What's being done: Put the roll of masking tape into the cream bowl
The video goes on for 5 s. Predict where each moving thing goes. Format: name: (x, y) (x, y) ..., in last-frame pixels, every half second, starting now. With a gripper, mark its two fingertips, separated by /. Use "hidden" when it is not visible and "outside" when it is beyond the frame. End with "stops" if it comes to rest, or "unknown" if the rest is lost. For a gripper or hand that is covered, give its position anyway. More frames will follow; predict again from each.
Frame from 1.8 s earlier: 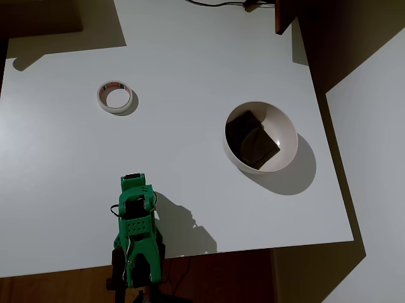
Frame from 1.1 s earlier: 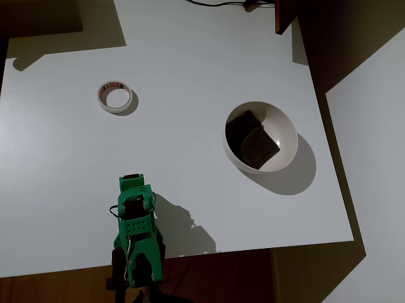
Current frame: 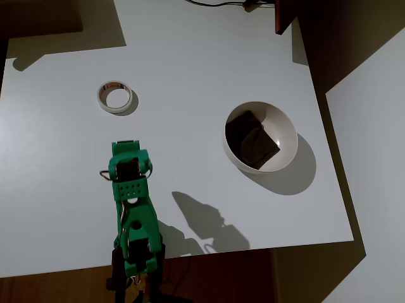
roll of masking tape: (115, 97) (115, 97) (115, 97) (115, 97) (115, 97) (115, 97) (117, 98) (120, 99) (116, 86) (128, 64) (186, 69)
gripper: (128, 154)/(128, 153) (127, 121)/(127, 120) (127, 109)/(127, 105) (118, 112)/(116, 99) (121, 116)/(120, 103) (122, 118)/(122, 106) (122, 119)/(122, 109) (121, 118)/(121, 116) (116, 101)/(116, 99) (119, 84)/(119, 81) (177, 85)/(178, 82)

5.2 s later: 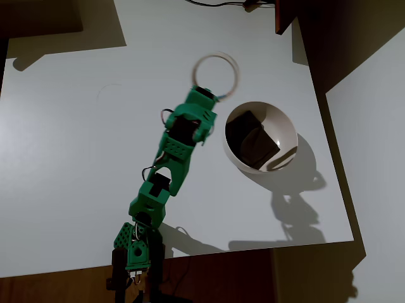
roll of masking tape: (216, 76) (276, 110) (277, 128) (267, 141) stops
gripper: (207, 96)/(208, 93) (262, 124)/(264, 122) (269, 142)/(271, 140) (264, 136)/(273, 130) (249, 122)/(249, 122) (190, 98)/(190, 98) (129, 102)/(129, 102) (122, 136)/(122, 136) (133, 152)/(133, 152) (132, 171)/(132, 171) (133, 181)/(133, 181)

